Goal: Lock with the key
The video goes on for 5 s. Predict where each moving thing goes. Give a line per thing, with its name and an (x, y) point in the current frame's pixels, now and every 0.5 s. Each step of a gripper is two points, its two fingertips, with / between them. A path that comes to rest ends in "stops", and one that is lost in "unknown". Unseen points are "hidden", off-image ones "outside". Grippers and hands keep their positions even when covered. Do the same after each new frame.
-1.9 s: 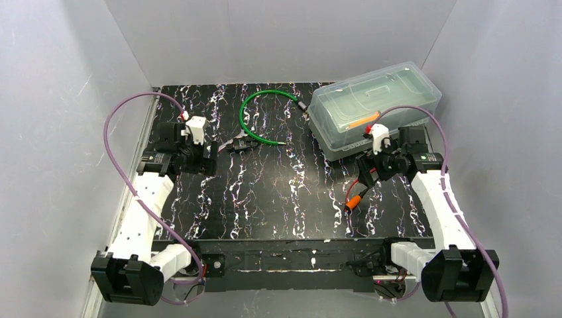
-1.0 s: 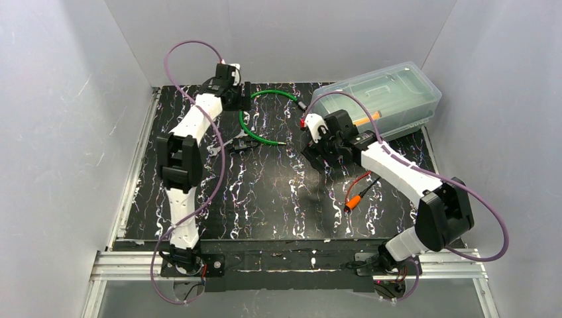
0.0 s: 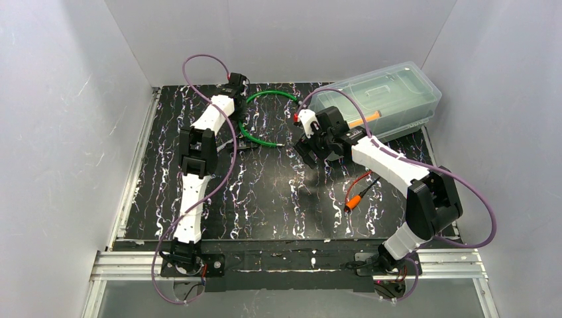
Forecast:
green cable lock: (271, 119) (263, 143) (256, 141) (253, 150) (251, 154) (252, 154) (257, 141) (266, 115) stops
small metal keys: hidden hidden (291, 149) (283, 178) (280, 186) (287, 180) (289, 164) (290, 138) (288, 134) (284, 135) (283, 142)
silver wrench: (227, 143) (219, 154) (221, 155) (221, 155) (221, 155) (221, 155) (221, 155) (221, 155) (221, 155) (221, 155) hidden
black padlock: (242, 146) (229, 167) (223, 175) (223, 175) (223, 175) (223, 175) hidden hidden hidden (223, 175) (223, 175)
robot's left gripper: (238, 119)/(239, 119) (227, 140)/(228, 140) (220, 130)/(221, 130) (227, 118)/(228, 119) (226, 126)/(226, 126) (224, 125)/(225, 126) (223, 129)/(224, 130) (221, 141)/(236, 158) (224, 160)/(239, 183) (231, 155)/(245, 180) (248, 155)/(258, 179)
robot's right gripper: (305, 161)/(321, 144) (306, 160)/(322, 143) (303, 148)/(321, 131) (287, 129)/(303, 111) (276, 139)/(291, 125) (276, 152)/(283, 147) (279, 135)/(281, 133) (284, 99)/(286, 98) (282, 98)/(284, 97) (281, 100)/(282, 99) (279, 104)/(280, 103)

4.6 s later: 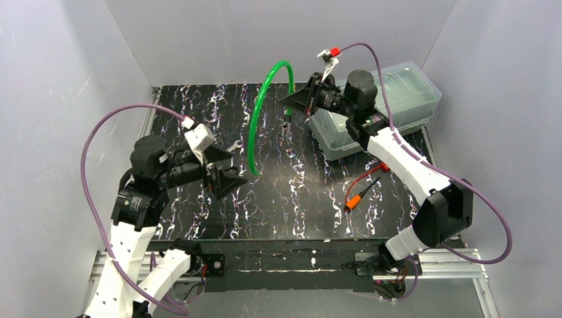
green cable lock: (270, 119) (268, 115) (265, 112) (266, 106) (267, 105) (269, 105) (272, 105) (273, 105) (275, 105) (278, 105) (280, 105)
small metal keys: (284, 135) (282, 143) (281, 152) (277, 158) (274, 160) (274, 160) (274, 160) (274, 157) stops
robot's left gripper: (233, 153)/(246, 177) (252, 156)/(261, 179) (260, 157)/(260, 159) (259, 141)/(260, 142) (262, 133)/(263, 135) (265, 133)/(266, 134) (268, 134)/(269, 136) (266, 137)/(267, 139) (270, 134)/(271, 136) (272, 138)/(272, 140) (274, 136)/(275, 138)
robot's right gripper: (280, 100)/(282, 99) (278, 105)/(279, 104) (279, 114)/(280, 114) (272, 120)/(273, 120) (271, 122)/(272, 122) (271, 121)/(272, 121) (271, 122)/(272, 122) (273, 118)/(273, 119) stops

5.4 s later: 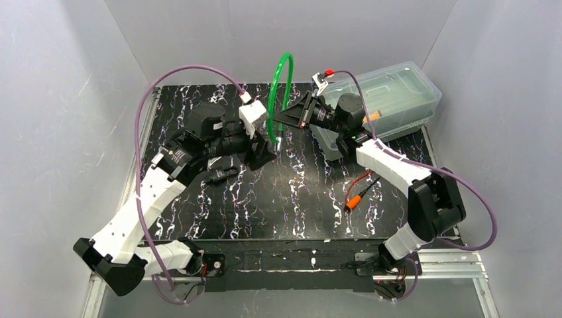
green cable lock: (280, 101) (290, 94) (290, 89) (292, 88) (293, 88) (293, 89) (293, 92) (292, 93) (292, 96) stops
small metal keys: (277, 155) (278, 149) (276, 145) (275, 144) (276, 143) (275, 144) (276, 146) (276, 148) (276, 151) (275, 153) hidden
robot's left gripper: (265, 137)/(274, 152) (246, 143)/(258, 157) (262, 146)/(272, 164) (272, 139)/(275, 144) (278, 143)/(278, 143) (277, 146)/(277, 152) (253, 140)/(259, 153) (275, 122)/(283, 132) (283, 123)/(284, 124) (279, 126)/(280, 127) (263, 126)/(275, 139)
robot's right gripper: (273, 116)/(274, 117) (279, 109)/(279, 110) (280, 107)/(280, 108) (280, 106)/(280, 107) (280, 105)/(280, 107) (280, 107)/(281, 109) (280, 109)/(281, 111) (279, 111)/(279, 112) (278, 112)/(278, 114) (279, 117)/(279, 119) (279, 118)/(279, 120)

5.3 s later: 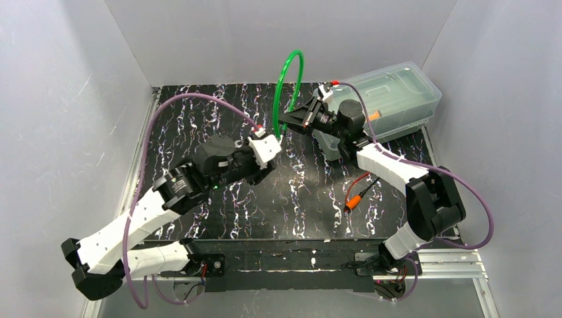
green cable lock: (288, 98) (288, 97) (289, 95) (290, 95) (290, 96) (289, 96) (285, 97) (283, 101) (278, 104) (280, 100) (282, 98)
small metal keys: hidden hidden (269, 147) (271, 147) (273, 148) (276, 149) (278, 153) (276, 157) (273, 160) (274, 155) (276, 153)
robot's left gripper: (270, 149)/(275, 160) (272, 145)/(275, 149) (268, 144)/(268, 144) (265, 144)/(271, 146) (265, 144)/(274, 148) (275, 151)/(276, 151) (276, 153)/(276, 153) (261, 121)/(274, 133) (276, 122)/(277, 123) (266, 125)/(269, 128) (251, 142)/(268, 155)

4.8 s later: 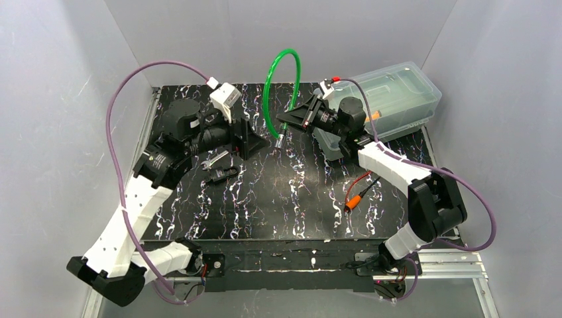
green cable lock: (282, 98) (283, 98) (284, 98) (282, 98) (285, 97) (286, 97) (284, 96) (272, 89) (262, 101) (257, 110) (259, 115)
small metal keys: (276, 153) (276, 153) (276, 153) (273, 153) (267, 159) (264, 163) (260, 162) (236, 149) (224, 134) (221, 124) (220, 122)
robot's left gripper: (253, 128)/(268, 141) (258, 147)/(272, 163) (269, 153)/(273, 165) (271, 154)/(271, 154) (261, 156)/(261, 156) (265, 162)/(265, 162) (260, 162)/(260, 162) (230, 143)/(230, 143) (220, 131)/(220, 131) (224, 122)/(224, 122) (222, 121)/(222, 121)
robot's right gripper: (278, 117)/(279, 118) (279, 118)/(280, 119) (278, 116)/(278, 117) (277, 116)/(277, 117) (277, 119)/(277, 120) (280, 115)/(280, 116) (282, 116)/(283, 117) (288, 97)/(290, 97) (284, 116)/(286, 117) (278, 119)/(280, 120) (279, 118)/(282, 119)

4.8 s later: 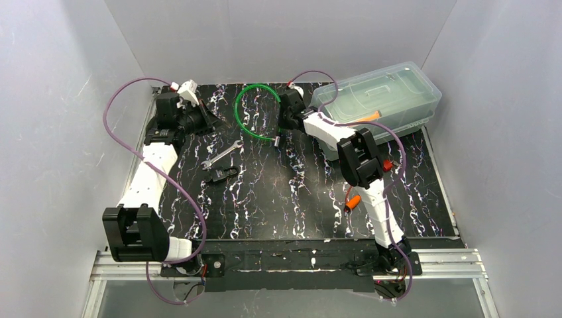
small metal keys: (220, 122) (219, 121) (218, 120) (242, 108) hidden hidden hidden (258, 119) stops
robot's left gripper: (223, 122)/(223, 122) (218, 123)/(218, 123) (218, 118)/(218, 118) (237, 98)/(237, 98) (257, 112)/(257, 112) (252, 118)/(267, 122) (268, 129)/(284, 140) (284, 177)/(295, 194) (326, 171)/(332, 186) (345, 169)/(351, 181) (348, 175)/(354, 186)
robot's right gripper: (279, 123)/(281, 124) (278, 115)/(287, 117) (270, 119)/(287, 119) (271, 115)/(290, 102) (304, 150)/(320, 133) (295, 135)/(310, 128) (303, 116)/(313, 120) (309, 112)/(317, 117) (321, 120)/(331, 121) (334, 114)/(351, 113) (346, 111)/(367, 111)

